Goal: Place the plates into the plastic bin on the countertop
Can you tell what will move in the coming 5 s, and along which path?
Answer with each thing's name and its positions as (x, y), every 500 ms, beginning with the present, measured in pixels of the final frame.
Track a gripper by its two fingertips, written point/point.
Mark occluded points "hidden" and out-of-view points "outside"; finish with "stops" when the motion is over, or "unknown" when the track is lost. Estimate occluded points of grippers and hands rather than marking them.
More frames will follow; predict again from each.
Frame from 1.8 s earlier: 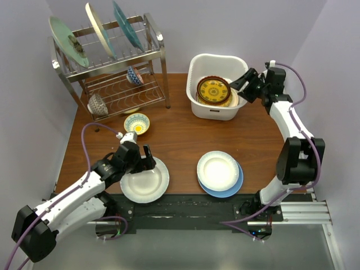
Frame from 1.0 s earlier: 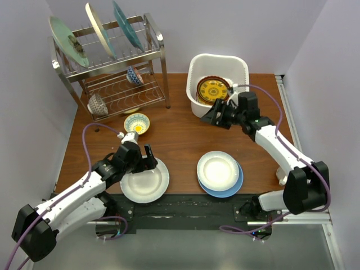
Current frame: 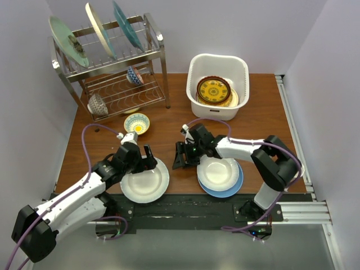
large white plate: (145, 179) (145, 179) (144, 180) (144, 179) (150, 172) (163, 157) (175, 147) (182, 133) (188, 115) (200, 98) (211, 84)
robot's right gripper: (173, 168)/(182, 167) (163, 173)/(171, 173) (159, 174)/(160, 174) (159, 174)/(159, 174) (164, 169)/(164, 169) (179, 153)/(179, 153) (191, 148)/(191, 148) (197, 132)/(197, 132) (203, 114)/(204, 114) (215, 101)/(216, 101) (225, 90)/(225, 90)

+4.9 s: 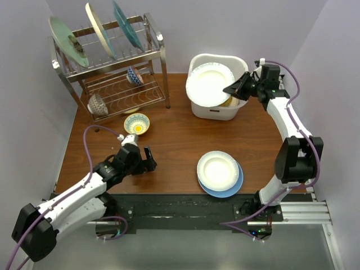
robot's left gripper: (138, 167)/(156, 164) (138, 167)/(156, 164) (138, 168)/(156, 164) (138, 167)/(156, 164) (138, 167)/(156, 164) (140, 167)/(157, 164) (150, 161)/(166, 159) (164, 157)/(179, 158) (182, 164)/(197, 166) (200, 167)/(211, 170) (203, 166)/(205, 166)
robot's right gripper: (224, 91)/(225, 91) (229, 90)/(229, 90) (227, 90)/(227, 90) (227, 88)/(228, 90) (225, 84)/(229, 90) (229, 93)/(237, 99) (234, 103)/(242, 108) (230, 131)/(239, 136) (230, 143)/(238, 148) (229, 146)/(238, 151) (228, 153)/(236, 158)

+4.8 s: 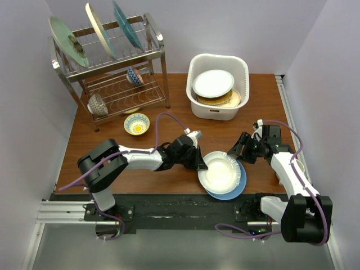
small white plate: (219, 173) (208, 168) (199, 165) (198, 164) (198, 163) (198, 159) (200, 150) (199, 136) (205, 113) (211, 89) (212, 78)
blue plate: (224, 178) (214, 173) (206, 168) (205, 165) (203, 162) stops
robot's left gripper: (205, 167)/(206, 167) (190, 165)/(192, 165) (183, 163)/(185, 163) (183, 163)/(185, 162) (177, 164)/(186, 163) (165, 156)/(181, 156) (152, 154)/(170, 153) (152, 159)/(170, 158) (159, 161)/(176, 160) (161, 162)/(178, 162) (162, 163)/(179, 163)
robot's right gripper: (228, 153)/(236, 158) (225, 153)/(233, 157) (214, 165)/(220, 168) (212, 169)/(217, 172) (211, 167)/(211, 167) (212, 164)/(212, 164) (213, 155)/(213, 155) (213, 142)/(213, 142) (212, 125)/(212, 125) (221, 91)/(222, 91) (222, 89)/(222, 89)

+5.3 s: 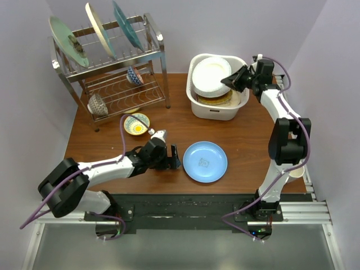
small white plate: (212, 74) (212, 82) (213, 82) (215, 81) stops
robot's left gripper: (163, 163)/(180, 163) (164, 163)/(181, 163) (164, 164)/(181, 164) (163, 164)/(180, 165) (160, 160)/(177, 160) (164, 158)/(181, 158) (168, 160)/(184, 160) (170, 162)/(187, 163) (173, 163)/(189, 164) (173, 163)/(189, 165) (170, 157)/(187, 158)
robot's right gripper: (222, 82)/(222, 82) (221, 89)/(221, 89) (224, 91)/(225, 91) (222, 91)/(228, 98) (231, 88)/(237, 95) (226, 126)/(233, 132) (224, 156)/(231, 161) (224, 161)/(228, 165) (220, 162)/(223, 165) (221, 165)/(221, 165) (223, 166)/(223, 166)

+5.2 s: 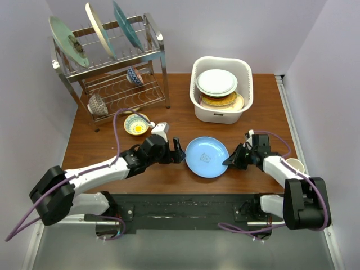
blue plate: (207, 157) (208, 149) (208, 134) (208, 113) (210, 93) (216, 77) stops
robot's left gripper: (168, 154)/(185, 155) (162, 154)/(180, 154) (162, 155)/(179, 155) (162, 155)/(179, 155) (160, 157)/(178, 157) (160, 159)/(178, 159) (159, 160)/(177, 160) (158, 159)/(176, 160) (157, 159)/(176, 160) (160, 161)/(178, 162) (164, 158)/(182, 159)
robot's right gripper: (224, 163)/(224, 163) (224, 158)/(224, 159) (225, 142)/(225, 142) (224, 121)/(224, 121) (225, 100)/(225, 100) (229, 90)/(229, 90) (232, 82)/(233, 83) (229, 80)/(235, 89) (232, 86)/(242, 97) (218, 94)/(233, 100) (214, 125)/(231, 130)

